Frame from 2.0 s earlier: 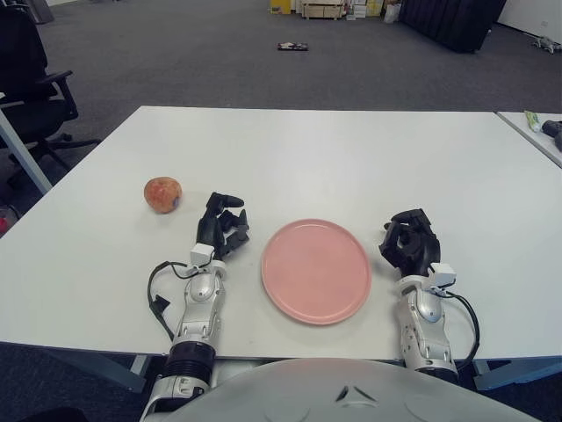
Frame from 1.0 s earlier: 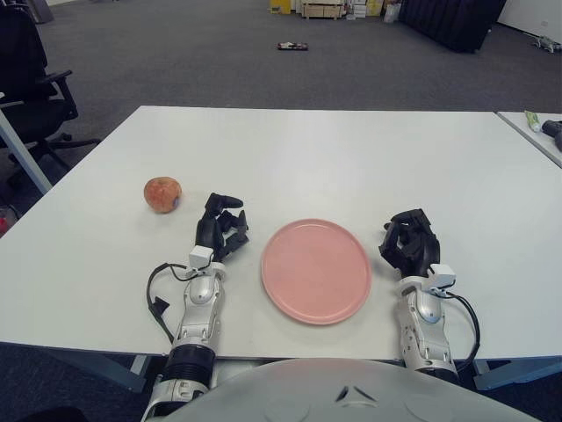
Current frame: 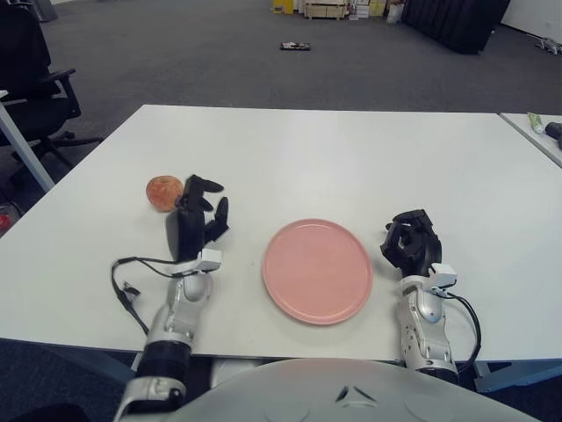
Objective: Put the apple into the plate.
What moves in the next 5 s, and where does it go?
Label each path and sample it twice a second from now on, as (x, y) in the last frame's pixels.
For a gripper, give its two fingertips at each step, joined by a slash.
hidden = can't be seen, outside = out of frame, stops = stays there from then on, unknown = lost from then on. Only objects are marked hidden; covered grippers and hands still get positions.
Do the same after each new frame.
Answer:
red apple: (163, 194) hidden hidden hidden (163, 194) (166, 192) (166, 192) (167, 191) (169, 190) (173, 189) (179, 188)
left gripper: (225, 199)/(222, 188) (209, 171)/(198, 151) (207, 177)/(186, 144) (205, 182)/(174, 137) (201, 191)/(162, 138) (197, 204)/(160, 154) (198, 201)/(163, 157) (198, 197)/(164, 158) (197, 197)/(173, 164) (196, 200)/(184, 170) (194, 203)/(193, 175)

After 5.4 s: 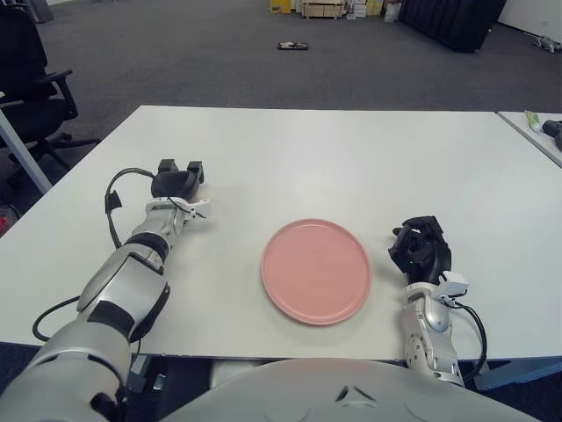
red apple: (183, 187) (183, 187) (183, 187) (183, 187) (187, 184) (193, 168) (203, 154) (231, 162) (268, 190) (290, 218) (302, 241)
left gripper: (193, 205)/(201, 178) (193, 205)/(201, 180) (192, 206)/(202, 182) (193, 206)/(203, 182) (196, 203)/(207, 178) (202, 190)/(216, 161) (214, 176)/(227, 149) (243, 183)/(257, 158) (274, 215)/(296, 194) (288, 242)/(316, 232) (293, 265)/(324, 264)

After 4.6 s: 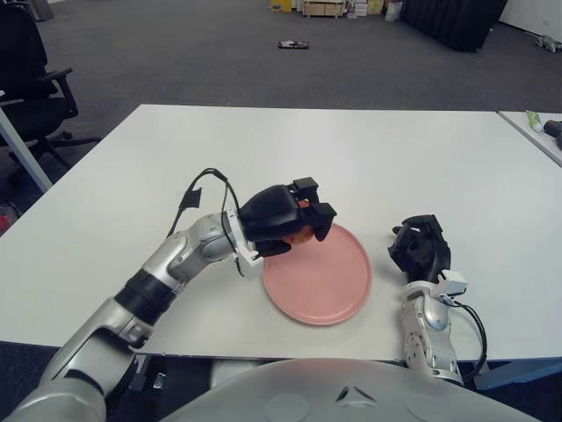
red apple: (294, 223) (304, 245) (311, 253) (313, 256) stops
left gripper: (290, 247)/(320, 239) (293, 269)/(325, 270) (300, 275)/(330, 277) (301, 277)/(330, 280) (305, 287)/(343, 275) (310, 294)/(361, 265) (312, 286)/(366, 244) (307, 258)/(353, 207) (286, 219)/(317, 172) (249, 185)/(264, 168) (232, 178)/(237, 171)

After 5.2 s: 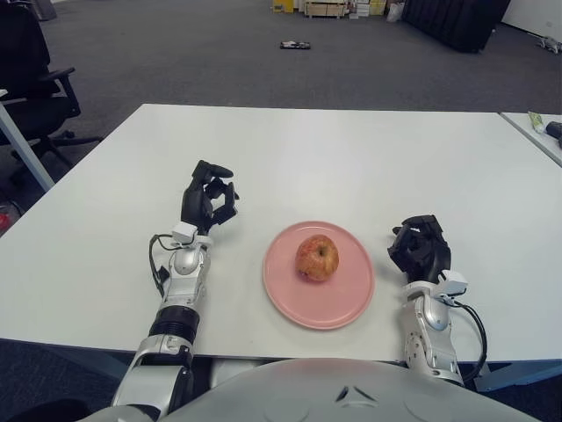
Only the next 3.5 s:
left gripper: (231, 183)/(233, 174) (233, 191)/(234, 182) (235, 199)/(235, 190) (237, 205)/(236, 197) (240, 204)/(240, 196) (242, 203)/(243, 196) (238, 201)/(238, 194) (236, 200)/(236, 193)

